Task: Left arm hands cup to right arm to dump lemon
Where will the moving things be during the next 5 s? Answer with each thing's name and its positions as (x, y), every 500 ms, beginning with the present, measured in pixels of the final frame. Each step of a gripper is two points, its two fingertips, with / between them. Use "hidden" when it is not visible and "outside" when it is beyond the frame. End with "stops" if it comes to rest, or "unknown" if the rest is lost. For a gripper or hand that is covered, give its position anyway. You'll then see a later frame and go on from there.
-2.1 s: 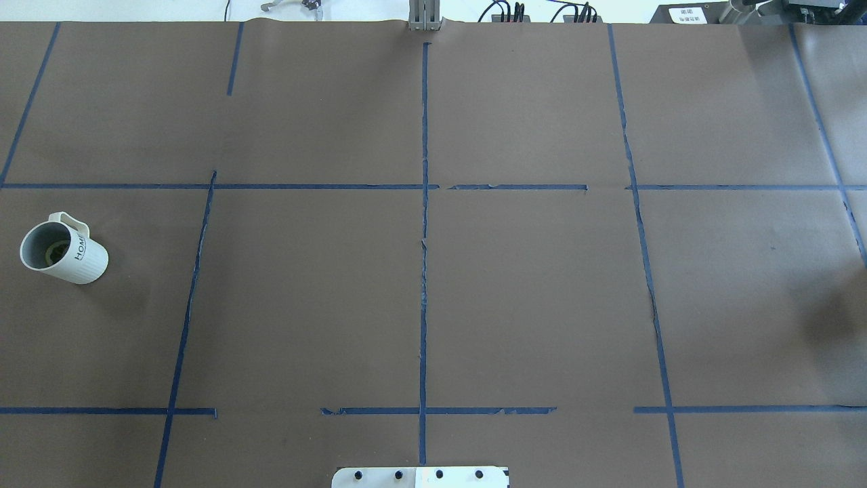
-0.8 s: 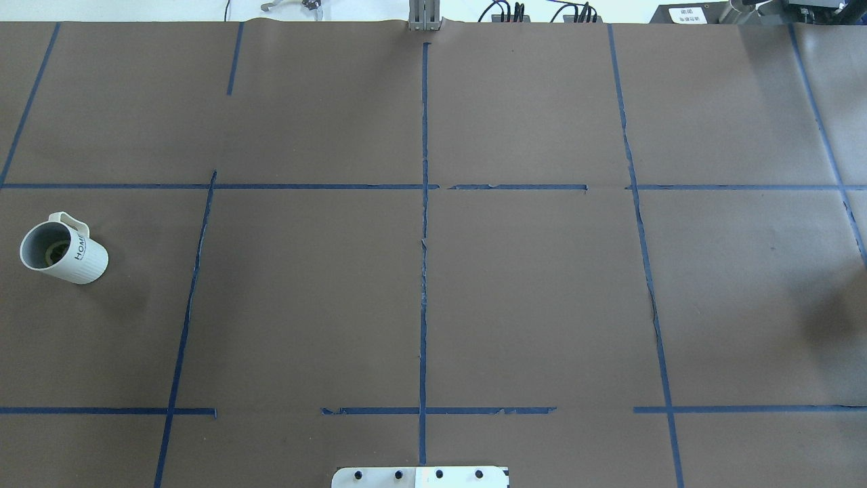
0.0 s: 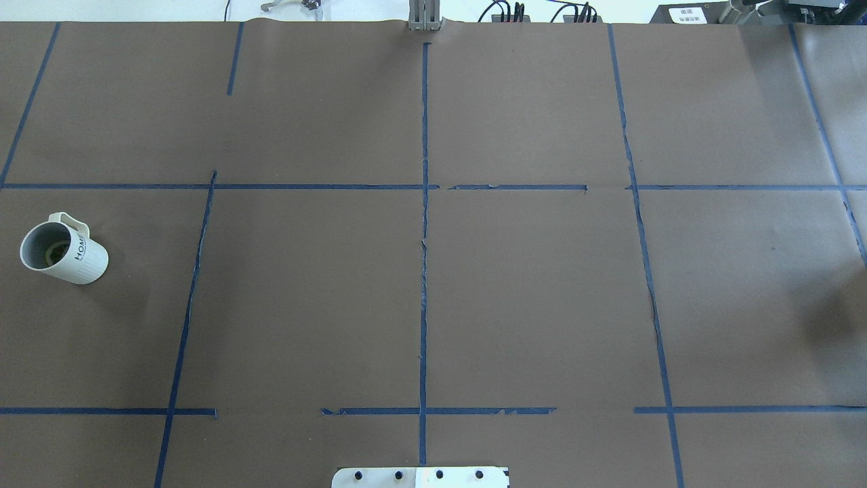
white mug: (65, 251) (65, 251) (65, 251) (65, 251) (65, 251) (67, 243) (70, 212) (121, 163) (182, 139) (255, 138) (327, 136)
lemon slice: (57, 253) (57, 253) (57, 253) (57, 253) (57, 253) (59, 247) (62, 216) (112, 166) (173, 142) (246, 141) (319, 140)
robot's left gripper: outside outside/(13, 228) (6, 239)/(50, 239) (14, 246)/(52, 245) (18, 249)/(47, 248) (33, 246)/(35, 246) (32, 212)/(34, 212) (81, 162)/(83, 162) (153, 133)/(155, 133) (245, 142)/(248, 141) (308, 141)/(310, 140)
robot's right gripper: outside outside outside outside outside outside outside outside (766, 139)/(794, 104) (655, 151)/(684, 112) (492, 190)/(528, 149)

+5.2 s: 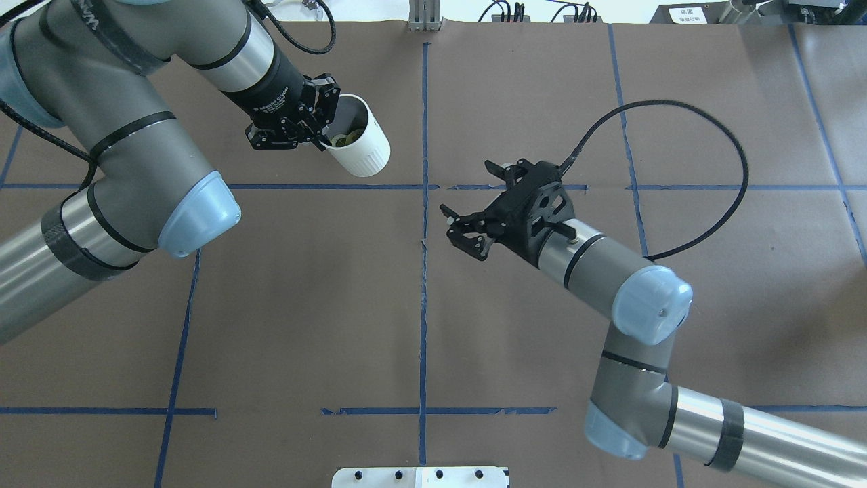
white mug: (355, 136) (384, 156) (408, 172) (420, 181) (433, 190) (448, 183) (466, 161) (484, 140) (539, 102) (647, 67) (761, 93)
lemon slice: (347, 140) (377, 160) (401, 176) (413, 185) (426, 194) hidden hidden hidden hidden hidden hidden
robot's left gripper: (324, 145)/(326, 144) (355, 167)/(357, 165) (378, 182)/(380, 181) (387, 192)/(389, 191) (400, 204)/(402, 203) (405, 208)/(410, 205) (345, 183)/(394, 153) (243, 170)/(299, 152) (159, 161)/(215, 162) (132, 167)/(189, 167) (141, 169)/(198, 168)
robot's right gripper: (444, 207)/(485, 168) (413, 224)/(456, 185) (412, 225)/(454, 185) (412, 223)/(455, 182) (413, 221)/(456, 181) (412, 219)/(453, 180) (412, 216)/(450, 181) (425, 193)/(467, 166) (506, 126)/(549, 107) (612, 91)/(655, 76) (716, 117)/(760, 102)

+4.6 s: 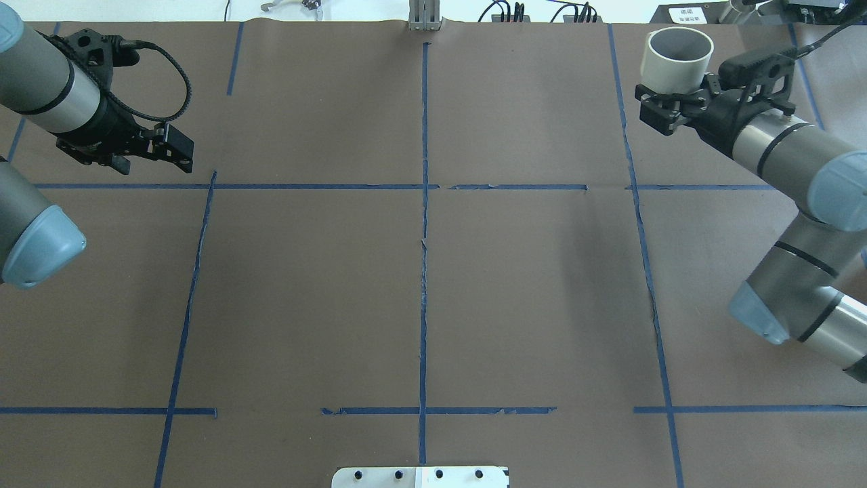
white mug: (676, 62) (792, 105) hidden hidden hidden hidden hidden hidden hidden hidden hidden
robot's left gripper: (131, 168)/(189, 167) (144, 170)/(201, 169) (165, 178)/(222, 175) stops
robot's right gripper: (638, 93)/(681, 77) (744, 131)/(787, 117) (859, 197)/outside outside outside outside outside outside outside outside outside

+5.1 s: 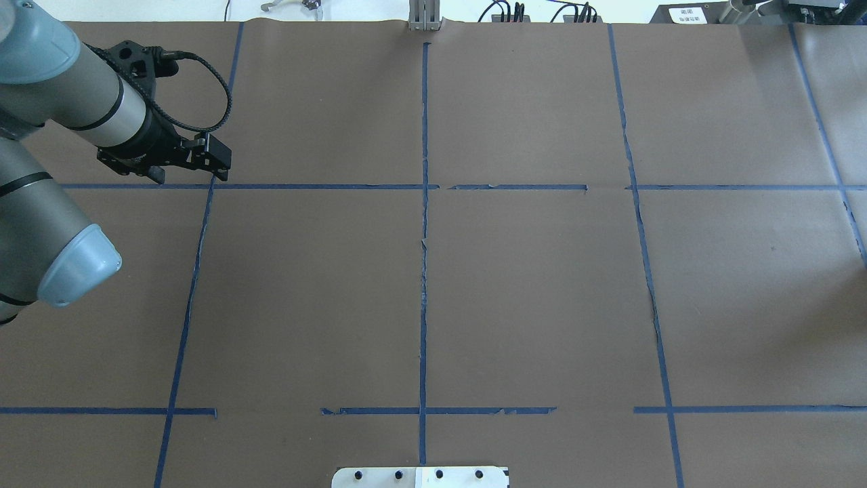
white mug: hidden hidden hidden hidden hidden (839, 125) (694, 87) (527, 101) (459, 127) (430, 146) (418, 152)
robot's left gripper: (166, 178)/(224, 175) (166, 178)/(224, 175) (166, 179)/(223, 176) (166, 179)/(224, 177) (178, 185)/(235, 186) (213, 184)/(268, 190) (237, 183)/(294, 190) (241, 179)/(303, 181) (289, 159)/(352, 141) (327, 150)/(383, 126) (342, 144)/(388, 124)
robot's right gripper: outside outside outside outside outside (807, 139)/(832, 133) (653, 111)/(689, 92) (503, 128)/(544, 100) (437, 149)/(479, 124) (407, 163)/(451, 141) (401, 170)/(445, 148)

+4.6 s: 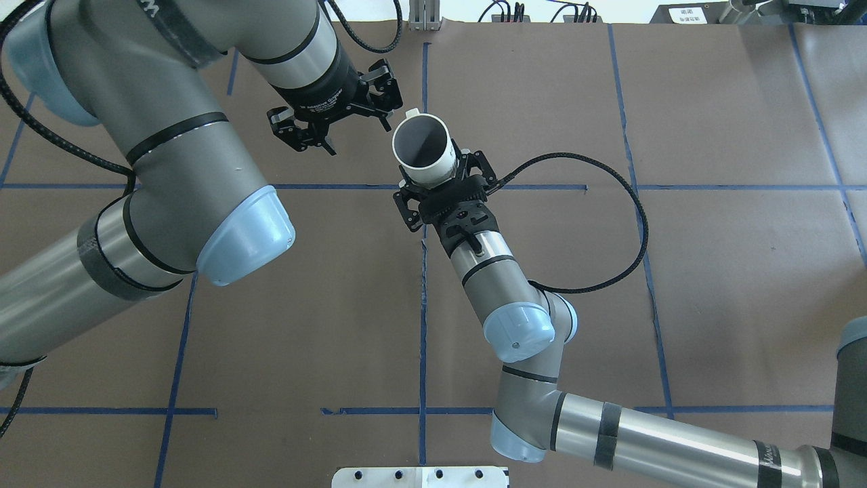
white mug: (424, 150) (416, 152) (410, 153) (408, 154) (409, 156) (406, 152) (374, 119) (309, 85) (207, 129) (104, 173) (58, 205)
robot's left gripper: (334, 148)/(384, 126) (344, 144)/(390, 124) (351, 146)/(392, 128) (364, 160)/(395, 146) (377, 162)/(389, 157) (381, 163)/(384, 162) (352, 123)/(355, 122) (279, 71)/(282, 71) (175, 94)/(178, 93) (70, 163)/(73, 163) (22, 203)/(26, 203)
robot's right gripper: (405, 167)/(449, 145) (398, 169)/(443, 147) (389, 170)/(434, 147) (387, 170)/(432, 147) (386, 170)/(431, 148) (385, 176)/(436, 150) (385, 180)/(435, 154) (382, 169)/(434, 143) (399, 110)/(454, 84) (501, 80)/(555, 58) (656, 54)/(709, 34)

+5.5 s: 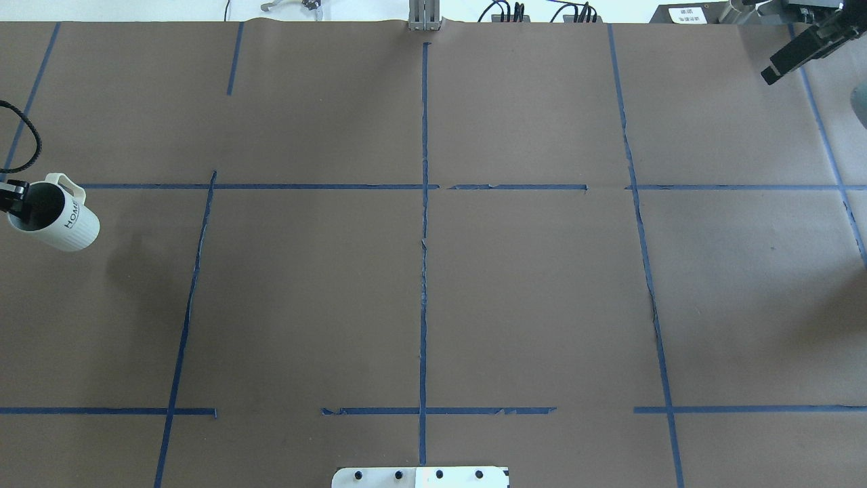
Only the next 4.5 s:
white mug: (56, 214) (70, 223) (74, 227) stops
robot's left gripper: (23, 211)/(26, 211) (38, 217)/(41, 217) (49, 230)/(62, 231) outside/(9, 210) outside outside stops
robot's right gripper: (764, 84)/(812, 60) (810, 125)/(856, 99) (833, 158)/outside (848, 178)/outside outside outside outside outside stops

